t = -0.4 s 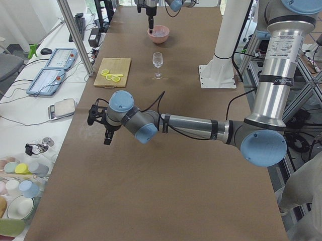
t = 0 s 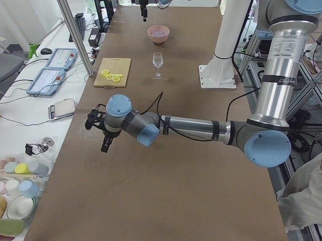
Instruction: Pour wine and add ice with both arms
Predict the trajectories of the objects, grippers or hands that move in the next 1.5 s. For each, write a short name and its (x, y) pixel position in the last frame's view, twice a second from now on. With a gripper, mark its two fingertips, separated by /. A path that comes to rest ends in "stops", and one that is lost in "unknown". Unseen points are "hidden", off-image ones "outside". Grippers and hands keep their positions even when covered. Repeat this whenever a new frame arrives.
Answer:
robot's left gripper: (105, 149)/(112, 134) (113, 156)/(118, 139) (121, 158)/(125, 141) (129, 167)/(132, 150)
robot's right gripper: (145, 23)/(143, 18) (143, 9)/(141, 5) (147, 3)/outside (149, 3)/outside

